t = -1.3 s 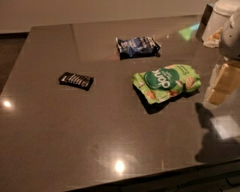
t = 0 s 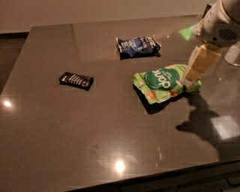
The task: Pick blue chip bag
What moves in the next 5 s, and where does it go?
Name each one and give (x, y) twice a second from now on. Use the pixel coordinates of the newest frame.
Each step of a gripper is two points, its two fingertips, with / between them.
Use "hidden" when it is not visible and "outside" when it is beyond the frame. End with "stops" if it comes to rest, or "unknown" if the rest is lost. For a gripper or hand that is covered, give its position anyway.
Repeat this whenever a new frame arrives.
robot gripper: (185, 84)/(185, 73) (172, 71)/(173, 61) (161, 63)/(163, 53) (153, 58)/(155, 48) (148, 57)/(151, 47) (143, 56)/(146, 45) (140, 55)/(143, 45) (137, 55)/(140, 44) (135, 55)/(138, 44) (134, 56)/(138, 45) (134, 57)/(137, 46)

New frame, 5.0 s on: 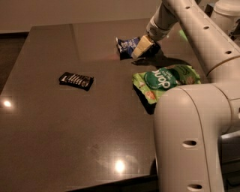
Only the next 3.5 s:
blue chip bag: (138, 47) (137, 47) (134, 47) (131, 50) (127, 49) (122, 44) (116, 33) (111, 25)
robot gripper: (134, 57)/(137, 46) (137, 56)/(138, 48) (141, 51)/(141, 48) (142, 47)/(141, 45) (140, 43)/(139, 40) (136, 36)/(135, 33) (130, 25)/(129, 21) (126, 16)/(125, 13)

